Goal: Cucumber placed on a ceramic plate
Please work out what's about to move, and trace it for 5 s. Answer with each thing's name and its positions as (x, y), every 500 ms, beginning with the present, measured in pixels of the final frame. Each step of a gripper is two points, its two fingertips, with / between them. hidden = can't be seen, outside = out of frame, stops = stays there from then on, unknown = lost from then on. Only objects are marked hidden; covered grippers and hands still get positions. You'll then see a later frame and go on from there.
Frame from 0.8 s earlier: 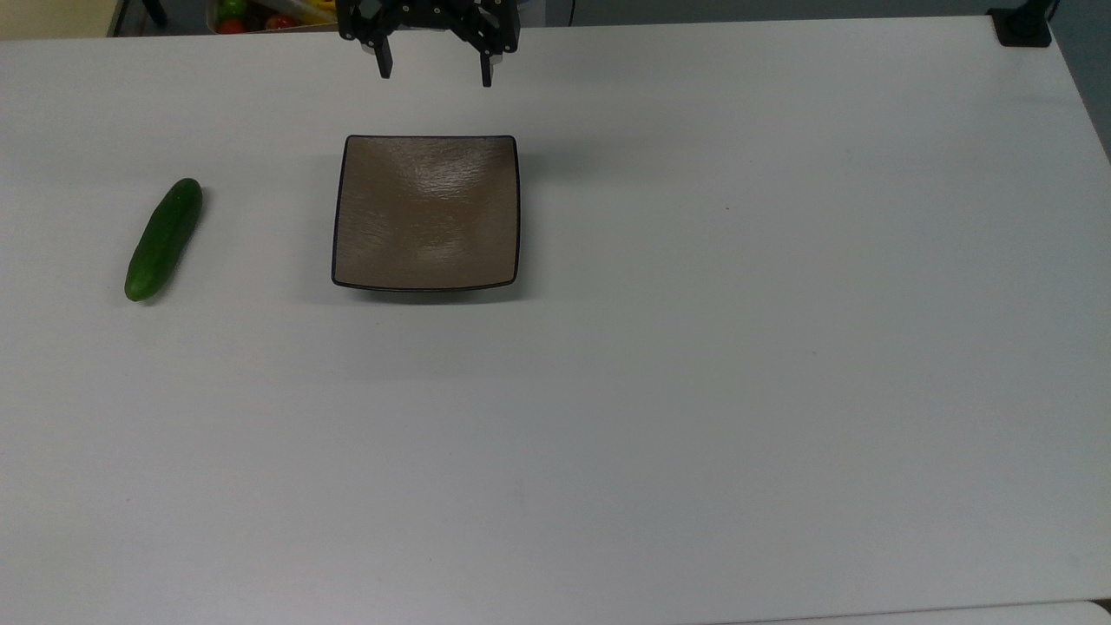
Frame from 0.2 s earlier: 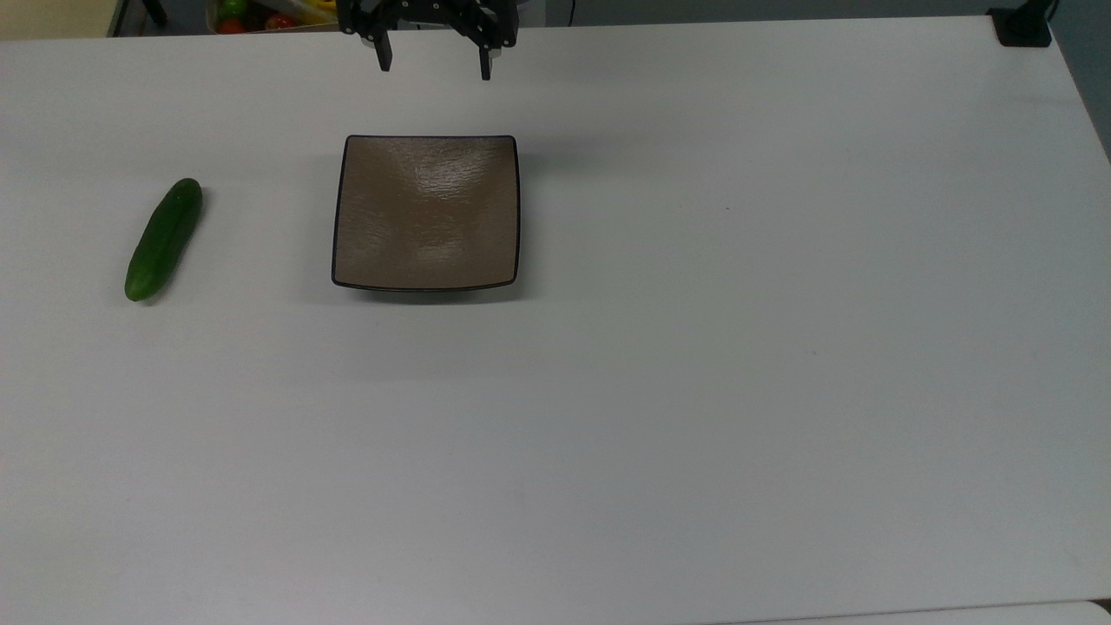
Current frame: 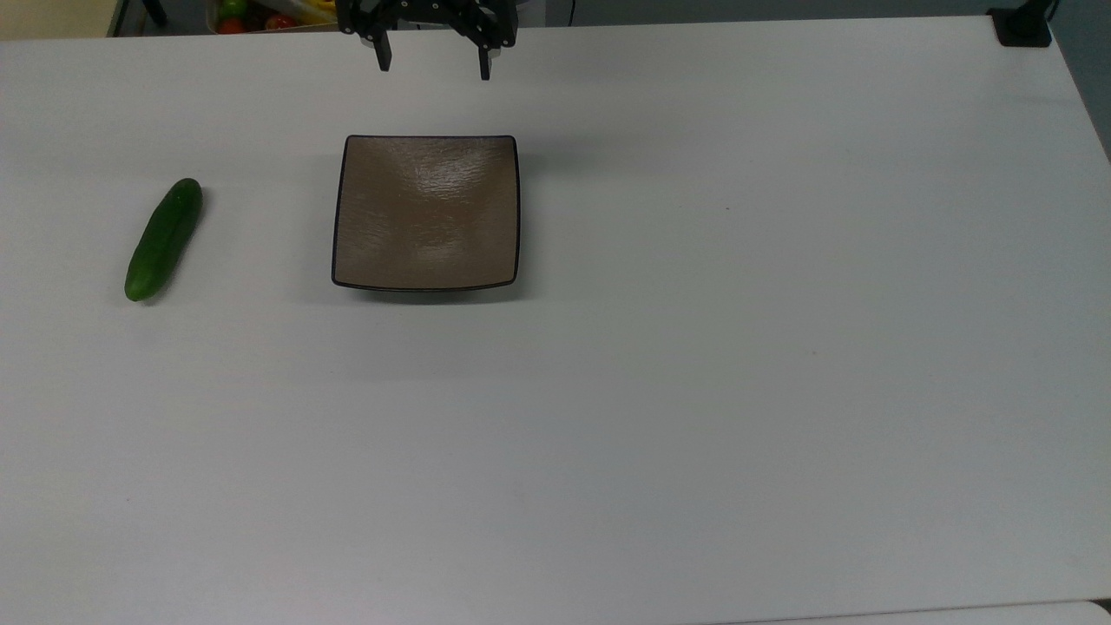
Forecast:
green cucumber: (163, 240) (163, 240) (163, 240) (163, 240) (163, 240) (163, 240) (157, 240) (137, 236) (159, 221) (291, 214) (381, 214)
gripper: (391, 63)/(482, 70) (383, 62)/(475, 70) (250, 82)/(338, 106) (132, 158)/(209, 190) (118, 198)/(191, 229) (124, 211)/(194, 240) (140, 226)/(173, 239) (132, 226)/(166, 240) (138, 211)/(175, 225) (276, 203)/(313, 212) (364, 199)/(400, 203)

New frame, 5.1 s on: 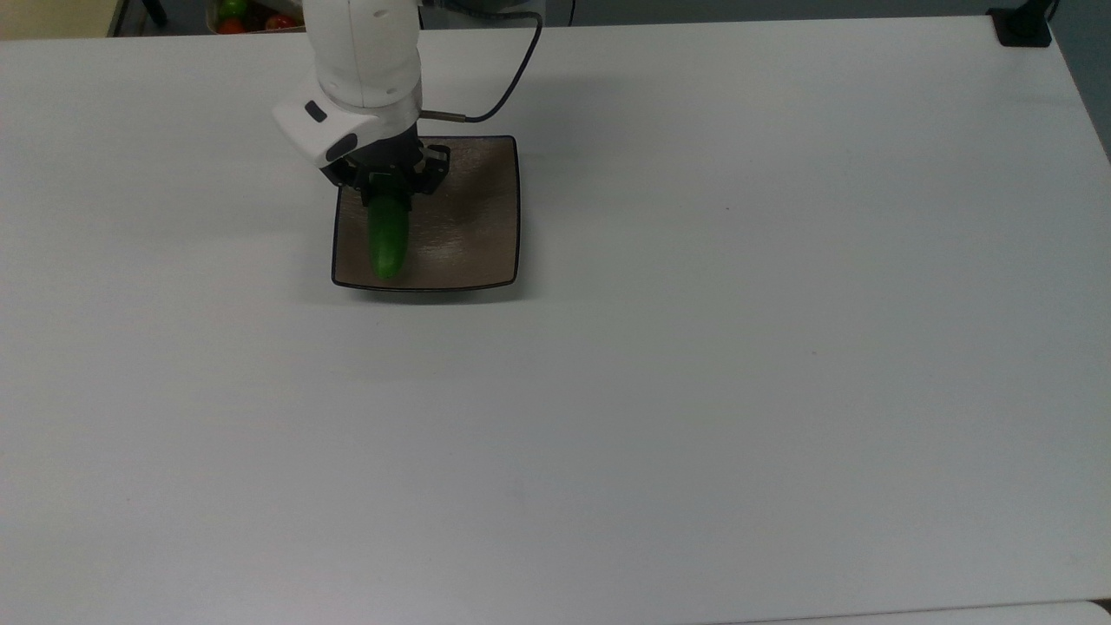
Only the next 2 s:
green cucumber: (391, 214) (423, 220) (402, 219) (424, 220) (406, 219)
gripper: (369, 199)/(405, 202) (353, 193)/(427, 199) (337, 168)/(421, 182) (418, 78)/(506, 84) (443, 78)/(532, 82)

